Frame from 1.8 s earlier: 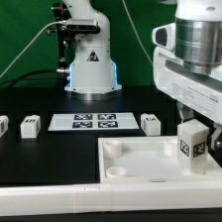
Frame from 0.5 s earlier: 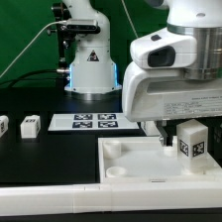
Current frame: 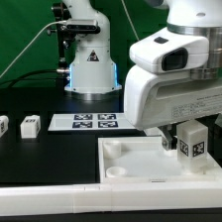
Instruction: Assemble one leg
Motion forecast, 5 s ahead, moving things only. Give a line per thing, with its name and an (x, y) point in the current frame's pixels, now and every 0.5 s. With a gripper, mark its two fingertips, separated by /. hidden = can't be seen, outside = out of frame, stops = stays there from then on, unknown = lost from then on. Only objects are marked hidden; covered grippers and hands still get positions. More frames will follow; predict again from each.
gripper: (174, 146)/(212, 137) (185, 144)/(202, 140) (184, 143)/(204, 141) (185, 139)/(204, 144) (189, 137)/(203, 146) (184, 134)/(214, 150) (175, 139)/(220, 147) (173, 144)/(218, 142) (176, 148)/(213, 139) (184, 145)/(204, 141) (185, 144)/(204, 142)

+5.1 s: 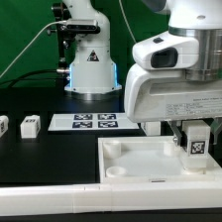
gripper: (185, 144)/(205, 142) (186, 141)/(206, 146) (189, 140)/(206, 148) (181, 137)/(219, 151) (176, 143)/(220, 145) (178, 149)/(214, 140) (182, 148)/(206, 141) (187, 147)/(202, 143) (185, 145)/(205, 144) (186, 142)/(205, 147) (190, 141)/(203, 148)

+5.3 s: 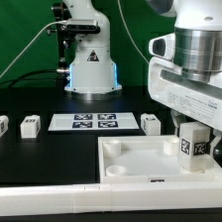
gripper: (187, 139)/(209, 150) (176, 140)/(220, 149) (175, 145)/(218, 144) (175, 149)/(212, 142) (185, 147)/(202, 144) (184, 146)/(203, 145) (185, 143)/(205, 147) (189, 141)/(203, 148) (187, 139)/(206, 151) (175, 140)/(217, 152) (170, 146)/(214, 148)

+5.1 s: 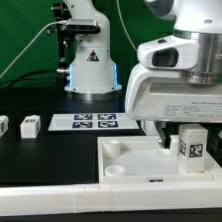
gripper: (169, 147)/(212, 147) (170, 150)/(205, 146) (179, 149)/(196, 147) (180, 148)/(200, 148) (184, 145)/(203, 150) (191, 143)/(202, 151) (194, 143)/(199, 151) (186, 139)/(206, 156) (174, 141)/(215, 154) (170, 145)/(215, 150) (170, 146)/(214, 149)

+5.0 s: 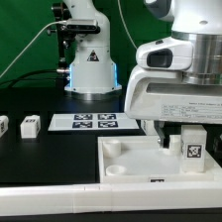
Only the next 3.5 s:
gripper: (170, 146)/(214, 149) (179, 147)/(205, 148) (182, 147)/(202, 148) (184, 144)/(203, 149) (190, 142)/(200, 150) (195, 141)/(196, 149) (194, 141)/(196, 150) (193, 138)/(199, 156)

